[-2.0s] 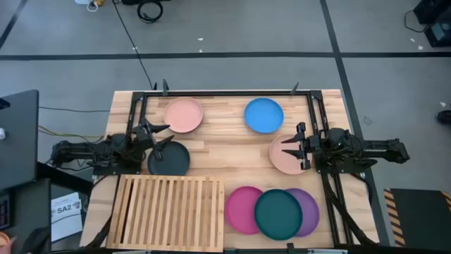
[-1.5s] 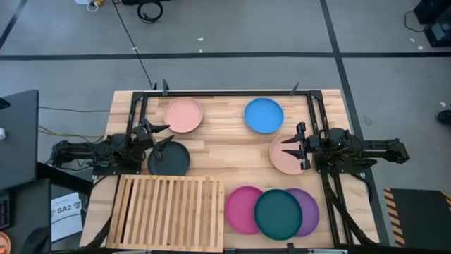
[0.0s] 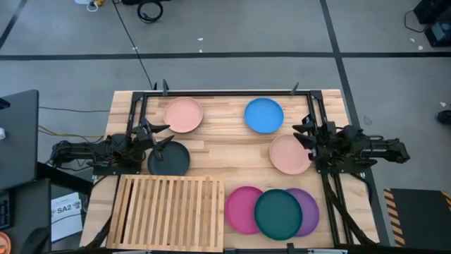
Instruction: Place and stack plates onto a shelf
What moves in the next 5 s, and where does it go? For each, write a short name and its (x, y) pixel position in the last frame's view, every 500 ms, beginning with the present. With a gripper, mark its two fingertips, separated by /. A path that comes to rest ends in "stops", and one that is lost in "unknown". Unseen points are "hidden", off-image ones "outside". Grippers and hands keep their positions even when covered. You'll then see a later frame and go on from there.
blue plate: (264, 115) (264, 115) (264, 115) (264, 115) (264, 115) (264, 115) (265, 115) (266, 115) (263, 115) (255, 113) (239, 110)
robot's left gripper: (170, 126)/(174, 136) (170, 126)/(174, 136) (170, 126)/(174, 136) (170, 126)/(174, 136) (170, 126)/(174, 136) (170, 126)/(174, 136) (170, 126)/(174, 136) (171, 126)/(175, 136) (171, 126)/(175, 136) (171, 126)/(174, 135) (165, 120)/(167, 128)
robot's right gripper: (292, 131)/(292, 125) (286, 125)/(286, 119) (270, 112)/(274, 107) (261, 123)/(263, 118) (258, 131)/(260, 126) (259, 134)/(261, 129) (259, 135)/(261, 129) (259, 133)/(260, 131) (258, 131)/(259, 130) (249, 130)/(249, 129) (236, 127)/(236, 127)

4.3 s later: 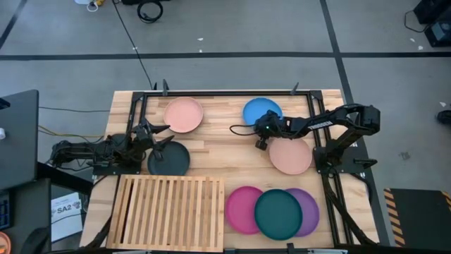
blue plate: (262, 114) (245, 112) (230, 109) (223, 112) (219, 122) (215, 128) (214, 131) (213, 132) (212, 133) (210, 133) (206, 127)
robot's left gripper: (171, 126)/(174, 136) (168, 123)/(171, 131) (166, 117)/(168, 123) (175, 112)/(180, 117) (192, 123)/(194, 133) (202, 137)/(201, 147) (202, 139)/(201, 149) (201, 144)/(200, 149) (201, 148)/(200, 151) stops
robot's right gripper: (255, 131)/(255, 130) (241, 128)/(241, 127) (231, 127)/(231, 127) (229, 133)/(229, 133) (228, 143)/(227, 143) (225, 149)/(225, 148) (224, 151)/(224, 150) (224, 151)/(224, 150) (224, 151)/(224, 149) (222, 151)/(221, 146) (222, 149)/(220, 140)

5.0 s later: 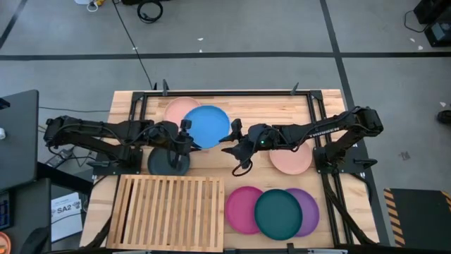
blue plate: (206, 127) (206, 126) (205, 142) (199, 181) (200, 199) (199, 203) (197, 205) stops
robot's left gripper: (201, 148)/(201, 149) (201, 147)/(201, 147) (197, 165)/(197, 166) (185, 205)/(185, 206) (186, 225)/(186, 225) (185, 228)/(185, 229) (184, 229)/(181, 234) (186, 226)/(181, 236) (194, 218)/(190, 229) (194, 157)/(194, 168) (175, 102)/(179, 110)
robot's right gripper: (222, 149)/(220, 140) (235, 142)/(235, 132) (256, 136)/(257, 126) stops

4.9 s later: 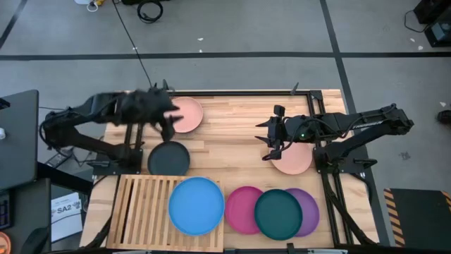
robot's left gripper: (179, 108)/(183, 116) (166, 86)/(172, 91) (159, 85)/(165, 87) (159, 100)/(165, 102) (152, 115)/(158, 117) (143, 138)/(148, 141) (141, 140)/(146, 144) (151, 133)/(156, 137) (161, 133)/(165, 137) stops

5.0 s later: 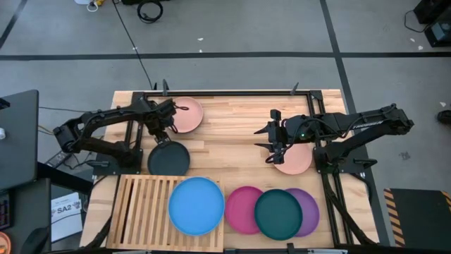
dark gray plate: (169, 160) (170, 161) (172, 162) (173, 163) (173, 165) (173, 165) (173, 165) (173, 165) (176, 163) (180, 155) (183, 144)
robot's left gripper: (159, 134)/(163, 139) (159, 136)/(162, 141) (158, 138)/(161, 143) (162, 141)/(166, 146) (162, 143)/(165, 148) (163, 144)/(166, 149) (166, 146)/(169, 151) (166, 149)/(167, 151) (168, 147)/(168, 147) (170, 138)/(170, 139) (173, 126)/(173, 126)

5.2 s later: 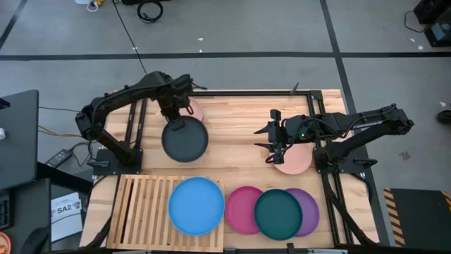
dark gray plate: (185, 139) (185, 125) (185, 126) (175, 150) (154, 186) (134, 222) (135, 217) (137, 213) (138, 209) stops
robot's left gripper: (174, 121)/(174, 121) (172, 106)/(173, 106) (171, 105)/(172, 106) (166, 131)/(166, 131) (145, 175)/(146, 176) (119, 198)/(119, 198) (117, 191)/(118, 192) (120, 189)/(120, 190) (123, 188)/(123, 188) (123, 187)/(124, 189) (123, 185)/(127, 191)

